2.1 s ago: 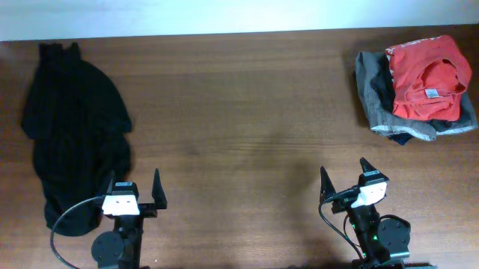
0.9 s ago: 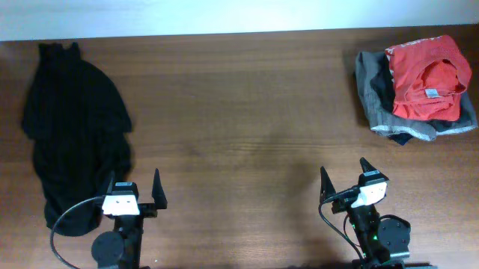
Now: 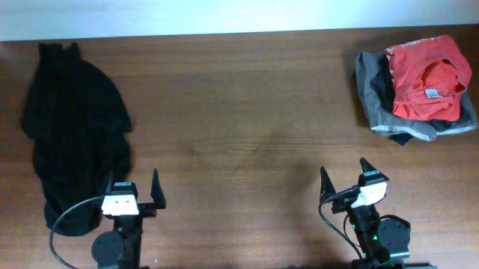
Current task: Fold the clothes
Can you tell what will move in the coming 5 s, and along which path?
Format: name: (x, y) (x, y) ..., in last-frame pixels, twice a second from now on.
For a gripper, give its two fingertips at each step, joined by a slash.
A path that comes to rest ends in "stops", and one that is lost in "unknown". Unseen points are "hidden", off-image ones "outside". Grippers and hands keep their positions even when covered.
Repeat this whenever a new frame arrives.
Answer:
black shirt: (77, 137) (77, 137) (77, 137) (77, 137) (77, 137) (77, 137) (77, 137) (77, 137) (78, 137) (98, 119) (159, 80)
robot's left gripper: (113, 172)/(153, 170) (110, 173)/(151, 170) (106, 169)/(149, 165) (111, 162)/(154, 162) (101, 109)/(143, 109) (94, 66)/(135, 64) (9, 109)/(41, 92) (34, 139)/(53, 126) (38, 124)/(38, 124) (57, 17)/(57, 17) outside
robot's right gripper: (323, 168)/(360, 159) (323, 168)/(360, 159) (325, 164)/(364, 155) (330, 158)/(371, 149) (335, 119)/(378, 110) (303, 95)/(336, 86) (299, 100)/(332, 90) (298, 103)/(330, 93) (300, 100)/(327, 92) (300, 97)/(327, 88) (299, 104)/(325, 97)

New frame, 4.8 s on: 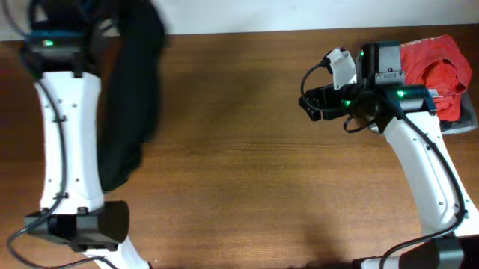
black shirt: (126, 93) (210, 60) (204, 59) (199, 59) (188, 63) (169, 76) (157, 86) (175, 84) (193, 82) (199, 81) (204, 86)
robot's right gripper: (300, 102)/(327, 94) (289, 104)/(313, 95) (243, 115)/(264, 98) (219, 123)/(237, 105) (182, 129)/(203, 112) (167, 137)/(188, 120) (167, 140)/(188, 123) (157, 148)/(178, 130) (168, 132)/(192, 116) (191, 114)/(215, 102) (215, 94)/(240, 85)

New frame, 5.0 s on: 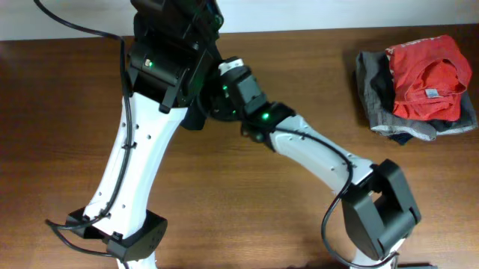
black shirt: (204, 86) (205, 86) (205, 87) (231, 86) (236, 81) (208, 83) (210, 48) (219, 30) (222, 53) (226, 75) (226, 82)
robot's left gripper: outside outside outside outside outside outside outside outside (111, 61)/(111, 61) (114, 80)/(114, 80) (115, 86)/(115, 86)
robot's right gripper: (215, 94)/(240, 85) (216, 95)/(239, 83) (228, 97)/(229, 97) (299, 52)/(299, 52) (341, 46)/(341, 46) (329, 23)/(330, 23) outside (308, 22)/(308, 22) (307, 78)/(307, 78) (313, 81)/(313, 81) (337, 102)/(337, 102)

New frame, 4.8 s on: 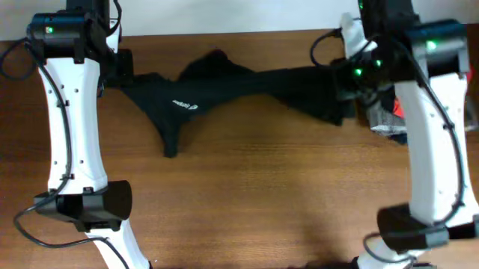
black shirt: (228, 89) (222, 71) (215, 53) (210, 44) (214, 68) (219, 92) (225, 99) (229, 117) (233, 130) stops
robot's left gripper: (116, 80)/(116, 80) (110, 73)/(110, 73) outside outside (96, 43)/(97, 43) (106, 71)/(106, 71) (111, 93)/(111, 93) (115, 136)/(115, 136) (139, 167)/(139, 167) (136, 165)/(136, 165) (135, 135)/(135, 135)
robot's right gripper: (338, 83)/(338, 83) (324, 81)/(324, 81) outside (317, 11)/(318, 11) (317, 50)/(317, 50) (313, 81)/(314, 81) (320, 106)/(321, 106) (332, 144)/(333, 144) (326, 175)/(326, 175) (322, 198)/(322, 198) (312, 170)/(312, 170)

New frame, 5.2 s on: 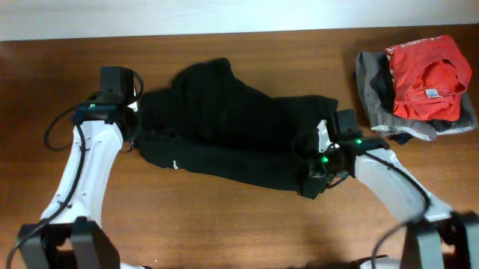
black shirt: (234, 132) (234, 132) (234, 132) (234, 132) (234, 132) (234, 132) (233, 132) (230, 128) (223, 123) stops
robot's left gripper: (137, 128)/(137, 128) (131, 132)/(162, 125) (125, 66)/(162, 64) (161, 38)/(194, 43) (177, 48)/(206, 54) (194, 60)/(210, 65) (196, 66)/(203, 68) (176, 72)/(176, 72) (159, 67)/(159, 67) (163, 67)/(163, 67) (163, 67)/(163, 67)
robot's right gripper: (311, 169)/(311, 169) (300, 166)/(324, 168) (306, 109)/(340, 110) (308, 106)/(341, 105) (309, 109)/(341, 108) (309, 110)/(342, 109) (309, 110)/(342, 109) (306, 100)/(337, 99) (296, 85)/(319, 82) (293, 86)/(315, 84) (295, 79)/(310, 77)

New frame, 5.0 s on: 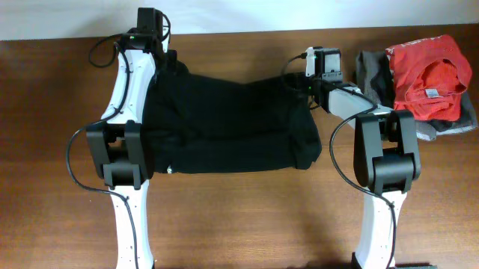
black shirt: (223, 123) (223, 122) (224, 117) (222, 119) (219, 128) (218, 133) (218, 136) (217, 139) stops
robot's left gripper: (163, 67)/(163, 67) (163, 62)/(163, 62) (161, 56)/(161, 56) (153, 60)/(153, 60) (150, 87)/(150, 87) (144, 108)/(144, 108) (147, 126)/(147, 126) (137, 148)/(169, 152) (133, 116)/(166, 121) (114, 74)/(151, 77) (112, 74)/(149, 75)
robot's right gripper: (295, 79)/(310, 77) (299, 77)/(299, 77) (308, 52)/(308, 52) (323, 77)/(323, 77) (324, 92)/(325, 92) (332, 108)/(332, 107) (325, 126)/(326, 126) (319, 124)/(331, 125) (316, 118)/(332, 117) (302, 134)/(316, 132) (303, 136)/(322, 134)

